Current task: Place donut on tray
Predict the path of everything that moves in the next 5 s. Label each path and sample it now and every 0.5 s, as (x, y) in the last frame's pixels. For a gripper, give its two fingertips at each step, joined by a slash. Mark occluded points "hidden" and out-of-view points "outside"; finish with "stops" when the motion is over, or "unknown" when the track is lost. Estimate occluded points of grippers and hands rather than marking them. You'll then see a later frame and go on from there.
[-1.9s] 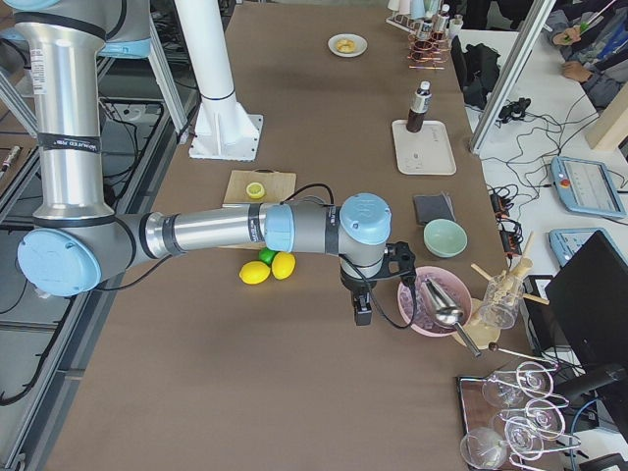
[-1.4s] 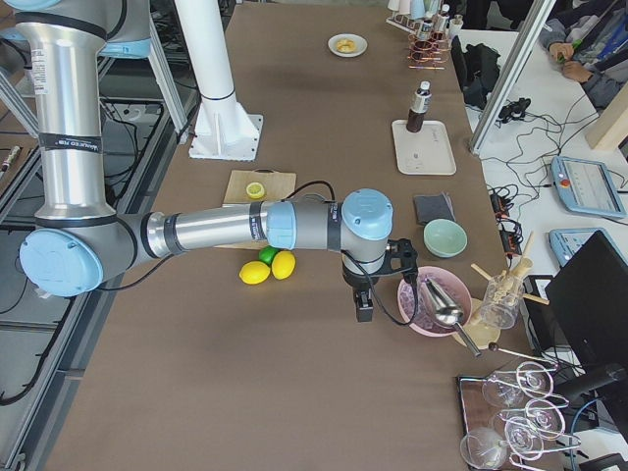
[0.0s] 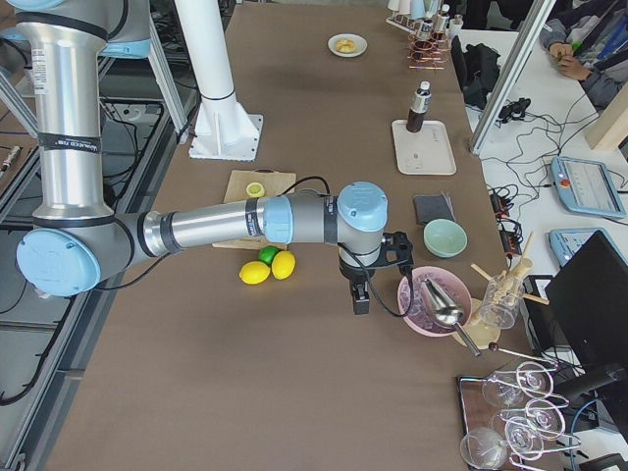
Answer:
white plate: (347, 45) (347, 45) (347, 45) (347, 45) (347, 45) (348, 45) (350, 48) (354, 52) (366, 59) (362, 73) (358, 89)
golden donut: (345, 45) (345, 45) (345, 45) (345, 45) (345, 45) (346, 45) (348, 49) (353, 53) (365, 61) (362, 75) (357, 90)
left gripper: outside outside outside (351, 30)/(351, 27) (350, 36)/(350, 32) (349, 40)/(349, 36) (351, 40)/(351, 37) (354, 42)/(354, 39) (361, 49)/(361, 46) (356, 63)/(356, 60) (348, 78)/(348, 75)
right gripper: (362, 314)/(360, 300) (359, 311)/(357, 298) (357, 308)/(355, 295) (354, 305)/(352, 292) (351, 305)/(350, 291) (348, 304)/(347, 290) (343, 297)/(341, 284) (341, 289)/(339, 276) (352, 268)/(351, 256) (358, 233)/(358, 222) (354, 198)/(355, 188)

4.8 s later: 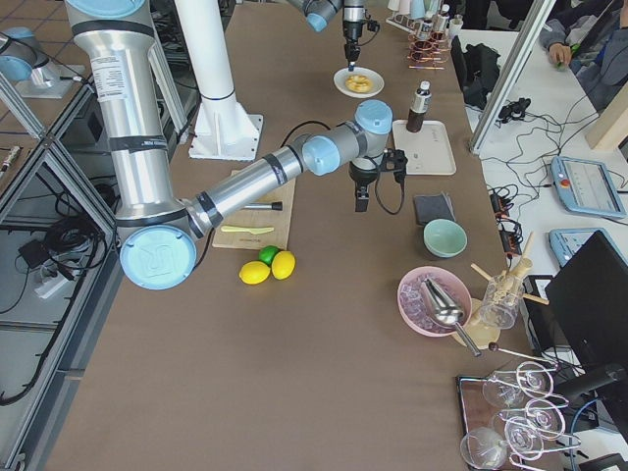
white plate: (358, 82) (357, 96) (355, 106) (353, 111) (351, 113) (350, 115) (349, 116) (347, 115) (363, 118) (391, 123) (410, 131)
golden donut: (358, 83) (356, 98) (354, 108) (352, 113) (350, 115) (350, 117) (349, 118) (348, 117) (363, 119) (391, 124) (410, 132)
left gripper: (351, 72)/(351, 69) (345, 85)/(345, 82) (339, 96)/(339, 93) (336, 99)/(336, 96) (334, 101)/(334, 98) (334, 102)/(334, 99) (333, 102)/(333, 98) (333, 100)/(333, 95) (340, 92)/(338, 87) (346, 81)/(339, 76) (349, 74)/(339, 69)
right gripper: (361, 212)/(361, 201) (346, 181)/(347, 171) (336, 158)/(337, 149) (335, 151)/(337, 142) (334, 145)/(336, 137) (334, 139)/(335, 132) (334, 134)/(335, 130) (334, 134)/(335, 130) (347, 136)/(347, 132) (375, 138)/(374, 134) (394, 144)/(391, 139)

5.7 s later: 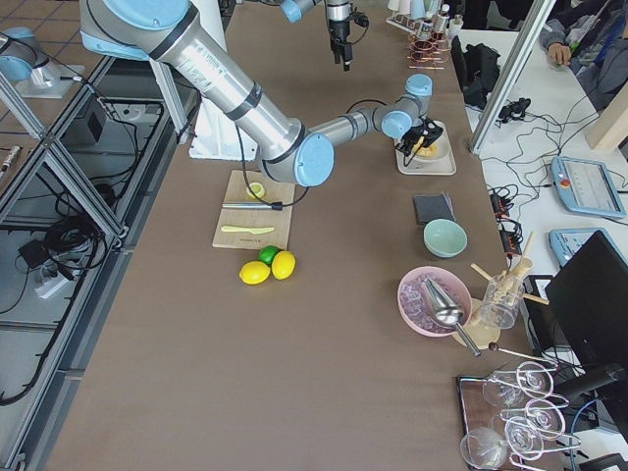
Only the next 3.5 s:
left gripper: (347, 71)/(338, 65) (347, 71)/(339, 64) (347, 71)/(340, 63) (352, 59)/(347, 51) (357, 45)/(355, 38) (356, 22)/(355, 16) outside outside
right gripper: (406, 164)/(400, 153) (407, 157)/(401, 147) (408, 149)/(401, 140) (400, 156)/(395, 148) (390, 166)/(388, 158) (386, 208)/(385, 198) (381, 244)/(379, 233) (375, 278)/(373, 266)

